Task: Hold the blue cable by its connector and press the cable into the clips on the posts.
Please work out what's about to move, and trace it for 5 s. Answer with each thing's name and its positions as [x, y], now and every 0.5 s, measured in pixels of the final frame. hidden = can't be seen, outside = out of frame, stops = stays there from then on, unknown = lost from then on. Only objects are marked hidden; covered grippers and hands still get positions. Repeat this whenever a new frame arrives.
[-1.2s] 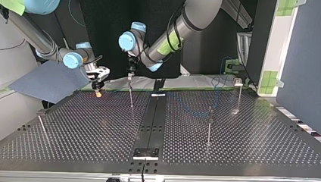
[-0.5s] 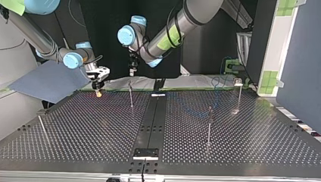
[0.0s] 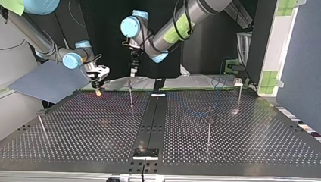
robot's left gripper: [134, 74] [139, 74] [142, 67] [144, 44] [152, 33] [159, 36] stops
robot's right gripper: [101, 91] [93, 95] [91, 97] [92, 97] stops

